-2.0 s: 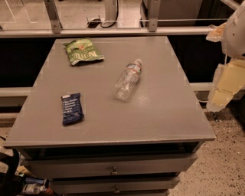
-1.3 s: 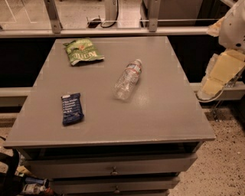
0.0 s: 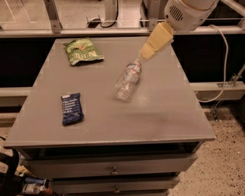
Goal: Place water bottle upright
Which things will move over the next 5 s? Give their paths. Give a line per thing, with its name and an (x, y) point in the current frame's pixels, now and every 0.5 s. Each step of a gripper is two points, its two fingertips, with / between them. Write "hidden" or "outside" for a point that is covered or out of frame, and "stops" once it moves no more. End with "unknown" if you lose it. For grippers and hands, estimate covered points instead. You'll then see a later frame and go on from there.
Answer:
robot gripper with yellow fingers: (141, 60)/(189, 28) (137, 56)/(189, 38) (133, 51)/(190, 47) (122, 52)/(181, 53) (110, 54)/(169, 56) (110, 59)/(166, 65) (112, 63)/(167, 73) (112, 62)/(165, 74) (111, 62)/(162, 73) (114, 66)/(156, 74) (123, 71)/(145, 76)

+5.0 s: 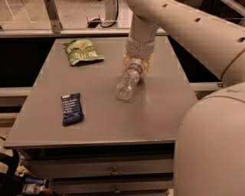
clear plastic water bottle: (129, 80) (131, 80) (131, 78) (140, 69) (152, 57) (160, 40) (166, 25) (166, 20) (163, 18) (163, 18) (160, 21)
robot gripper with yellow fingers: (123, 71)/(145, 76) (124, 72)/(144, 76) (124, 72)/(142, 76) (133, 60)/(151, 64) (144, 46)/(163, 50) (151, 28)/(168, 28) (157, 12)/(171, 9) (155, 10)/(166, 3) (150, 12)/(157, 1) (150, 14)/(156, 2) (148, 17)/(154, 5)

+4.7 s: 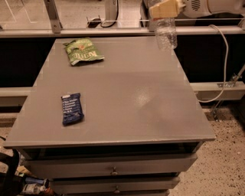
clear plastic water bottle: (163, 18) (159, 23) (156, 28) (154, 35) (152, 41) (148, 47) (144, 53) (142, 58) (141, 62) (143, 63) (143, 64)
robot gripper with yellow fingers: (150, 13)/(156, 2) (148, 19)/(153, 7) (147, 26)/(151, 13) (146, 34)/(150, 21) (145, 42)/(149, 29) (142, 47)/(146, 34) (138, 53)/(142, 40) (136, 58)/(140, 45) (136, 62)/(140, 49) (138, 63)/(143, 51) (138, 64)/(144, 51)

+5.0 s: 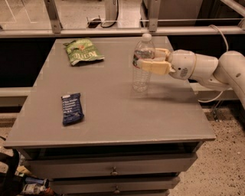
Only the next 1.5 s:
robot gripper with yellow fingers: (138, 64)/(144, 51) (138, 64)/(144, 51) (141, 71)/(146, 47) (143, 78)/(149, 43)

